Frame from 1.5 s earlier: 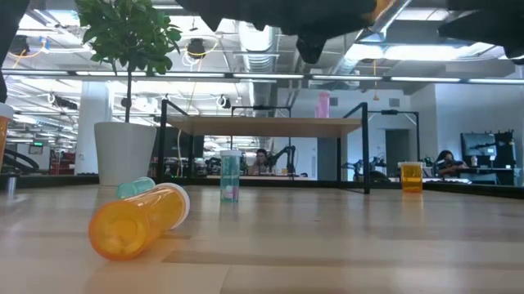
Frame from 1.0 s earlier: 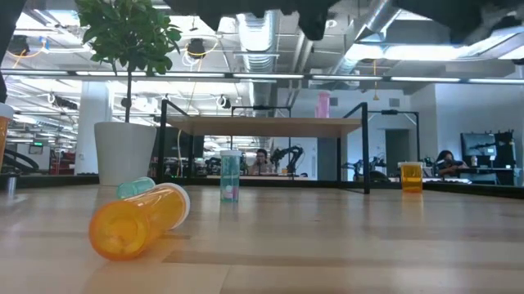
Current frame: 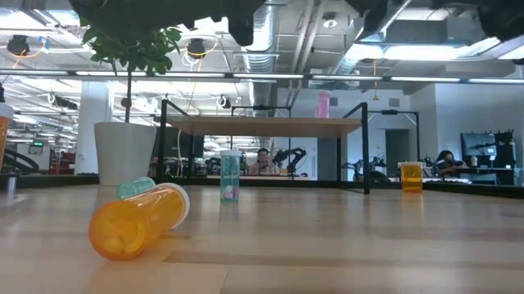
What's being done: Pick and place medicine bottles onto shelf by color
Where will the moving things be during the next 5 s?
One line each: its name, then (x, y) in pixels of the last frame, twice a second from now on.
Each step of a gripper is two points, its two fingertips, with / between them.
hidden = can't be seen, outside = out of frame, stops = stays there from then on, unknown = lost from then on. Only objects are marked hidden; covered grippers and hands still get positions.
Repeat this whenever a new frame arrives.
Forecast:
robot's left gripper: outside outside outside outside outside outside (289, 1)/outside (259, 4)/outside outside outside outside
robot's right gripper: outside outside outside outside outside outside outside outside outside/(266, 7) stops

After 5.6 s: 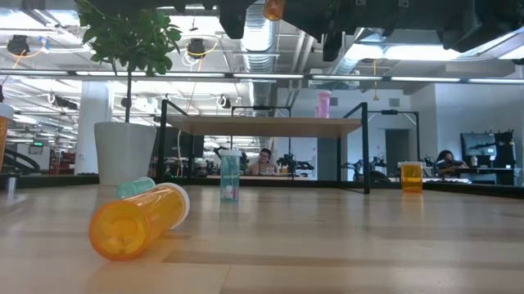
small orange pill bottle: (275, 4) (275, 5) (274, 7) (274, 9) (274, 9) (275, 9) (273, 17) (273, 32) (273, 61) (280, 90) (284, 100)
robot's left gripper: outside outside outside outside outside outside (282, 1)/outside (278, 29)/(280, 22) (278, 60)/(281, 56) (283, 85)/(287, 82) (284, 104)/(289, 102)
robot's right gripper: outside/(266, 8) outside/(266, 7) outside/(265, 13) outside/(265, 13) outside/(265, 13) outside/(267, 22) (308, 29)/(310, 57) outside/(351, 18) outside/(357, 9) outside/(363, 13) outside/(383, 25)

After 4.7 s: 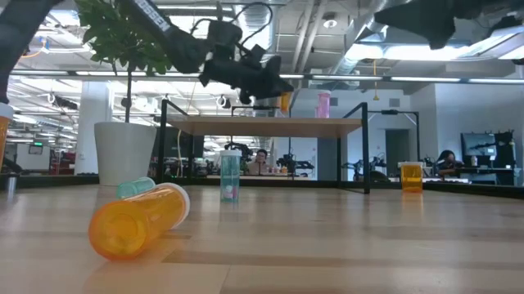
small orange pill bottle: (285, 98) (283, 102) (281, 106) (282, 109) stops
robot's left gripper: (288, 93)/(292, 91) (287, 103)/(292, 100) (282, 99)/(287, 96) (284, 104)/(291, 101) (284, 107)/(291, 103) (280, 106)/(291, 100) (266, 58)/(275, 51) outside outside outside outside
robot's right gripper: outside/(375, 18) outside/(383, 24) outside/(384, 24) outside/(382, 25) outside/(382, 25) outside/(382, 26) outside/(382, 25) outside/(379, 3) outside/(410, 6) outside outside

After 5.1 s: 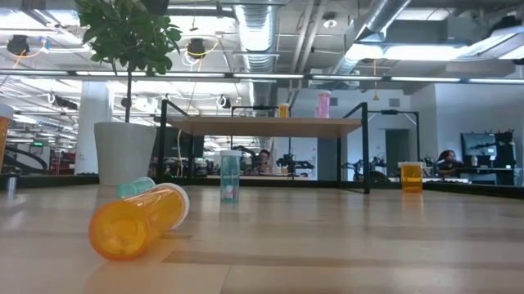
medium orange pill bottle: hidden hidden hidden (470, 99) (353, 54) (295, 39) (294, 30) (296, 33) stops
robot's left gripper: outside outside outside outside (223, 1)/outside (224, 15)/outside (261, 22)/outside (284, 33)/outside (304, 37)/outside (304, 35)/(305, 6) (304, 27)/(305, 11)
robot's right gripper: outside outside outside (482, 85)/(488, 105) (336, 62)/(343, 75) (275, 59)/(280, 73) (289, 37)/(288, 53) stops

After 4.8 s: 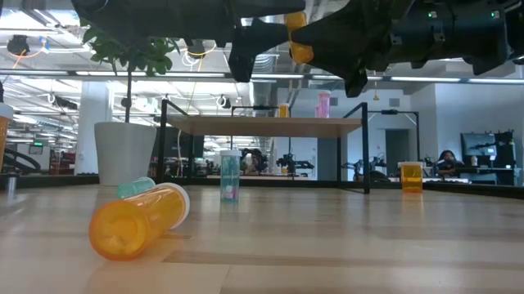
medium orange pill bottle: (298, 34) (296, 33) (295, 32) (286, 35) (272, 45) (270, 52) (291, 77) (287, 98) (286, 100) (283, 103) (285, 106)
robot's left gripper: (304, 29)/(305, 9) (304, 27)/(305, 11) (303, 26)/(304, 11) (293, 23)/(293, 10) (271, 52)/(274, 46) (272, 48)/(276, 43) (293, 70)/(298, 67) (289, 91)/(294, 89) (288, 94)/(294, 92) (285, 95)/(290, 93) (288, 98)/(293, 96)
robot's right gripper: (290, 39)/(290, 55) (289, 40)/(289, 57) (289, 34)/(289, 65) (294, 46)/(292, 83) (293, 37)/(291, 74) (286, 45)/(287, 79) (292, 34)/(289, 70) (299, 30)/(294, 69) stops

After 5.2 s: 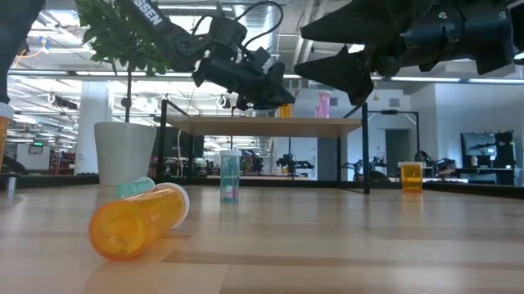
large orange pill bottle: (141, 220) (141, 220) (141, 220) (141, 220) (141, 220) (141, 220) (141, 220) (158, 219) (237, 214) (271, 208) (266, 209)
robot's left gripper: (289, 105)/(294, 102) (287, 110)/(293, 108) (286, 114)/(293, 111) (271, 110)/(282, 106) (255, 79)/(263, 75) (225, 24)/(230, 20) (195, 20)/outside (176, 12)/outside (171, 9)/outside stops
robot's right gripper: (298, 37)/(294, 74) (297, 42)/(294, 78) (297, 42)/(294, 78) (297, 42)/(294, 78) (297, 40)/(294, 78) (282, 56)/(285, 90) (244, 28)/(266, 76) (134, 124)/(195, 160) (209, 231)/(258, 222) (293, 248)/(315, 223) (308, 256)/(317, 229)

